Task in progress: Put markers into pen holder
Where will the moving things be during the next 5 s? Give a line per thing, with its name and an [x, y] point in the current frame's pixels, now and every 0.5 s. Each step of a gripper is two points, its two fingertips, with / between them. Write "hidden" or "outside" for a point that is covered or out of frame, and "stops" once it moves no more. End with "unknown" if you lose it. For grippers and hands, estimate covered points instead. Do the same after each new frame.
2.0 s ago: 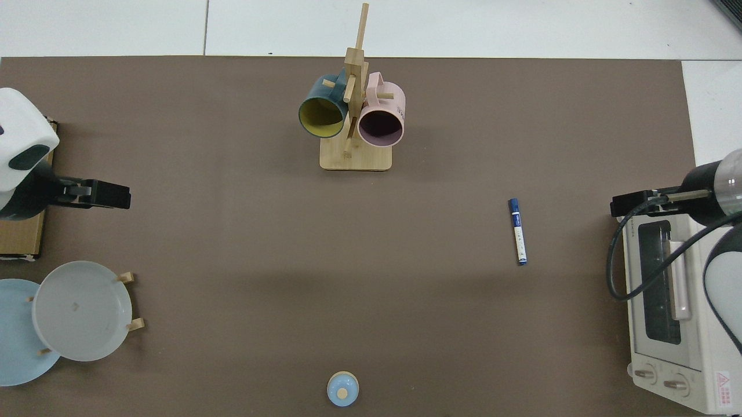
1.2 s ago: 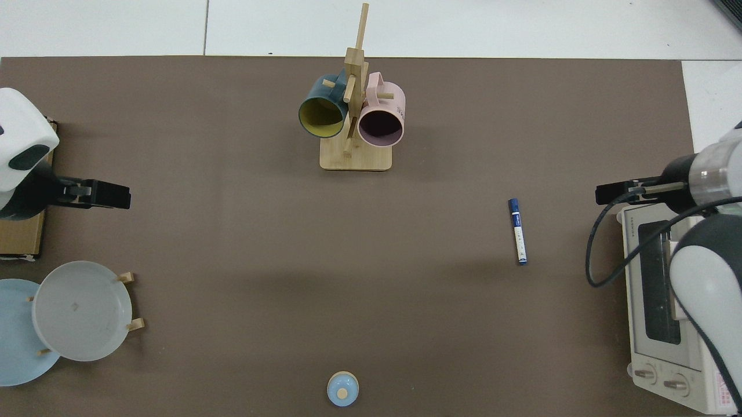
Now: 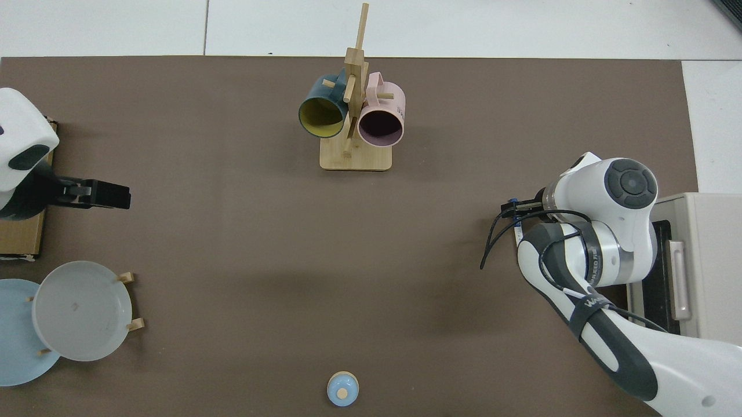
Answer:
blue and white marker: [517, 232] [517, 232] [518, 231] [516, 234] [482, 235] [428, 245] [398, 236] [336, 231] [320, 231] stops
robot's left gripper: [116, 200]/[52, 196] [116, 200]/[52, 196] [116, 200]/[52, 196] [116, 200]/[52, 196] [116, 200]/[52, 196] [125, 212]/[62, 201] [175, 247]/[136, 204] [240, 277]/[216, 222] [265, 278]/[256, 220] [283, 275]/[277, 219] [296, 258]/[293, 225]
robot's right gripper: [543, 212]/[504, 214] [526, 214]/[497, 216] [519, 216]/[503, 217] [512, 213]/[505, 213] [487, 212]/[480, 209] [432, 237]/[426, 230] [420, 239]/[417, 230] [355, 236]/[354, 226] [337, 236]/[336, 227] stops

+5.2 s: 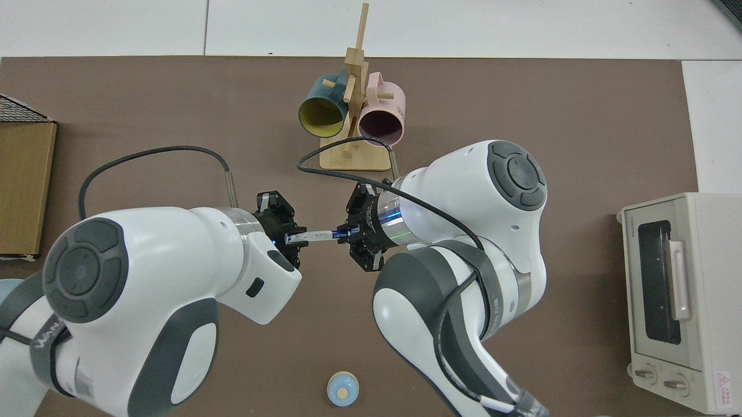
blue and white marker: [320, 235] [322, 238] [224, 236] hidden hidden hidden hidden hidden hidden hidden hidden
robot's left gripper: [295, 242]/[294, 229] [296, 243]/[295, 232] [206, 247]/[204, 236] [26, 229]/[23, 217] outside outside outside outside outside outside outside
robot's right gripper: [337, 241]/[337, 232] [343, 257]/[338, 226] [452, 260]/[410, 227] [584, 217]/[529, 208] [640, 208]/[580, 214] [646, 212]/[585, 218] [664, 219]/[605, 231] [676, 219]/[617, 230] stops

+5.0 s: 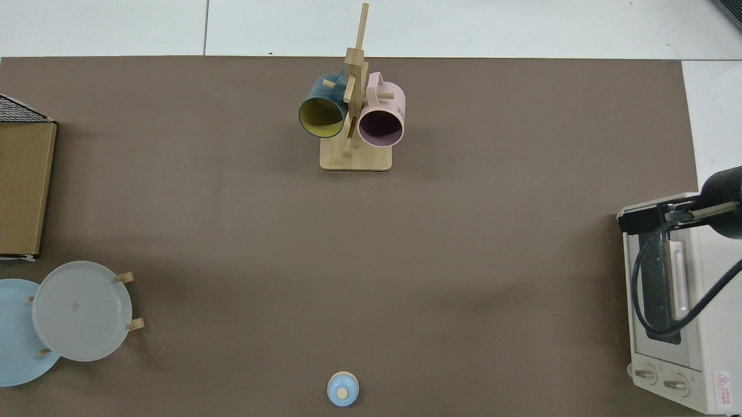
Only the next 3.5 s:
robot's left gripper: outside outside outside [84, 193]/[48, 147] [121, 203]/[64, 183] [87, 202]/[29, 202] [72, 214]/[6, 213] [84, 194]/[17, 195]

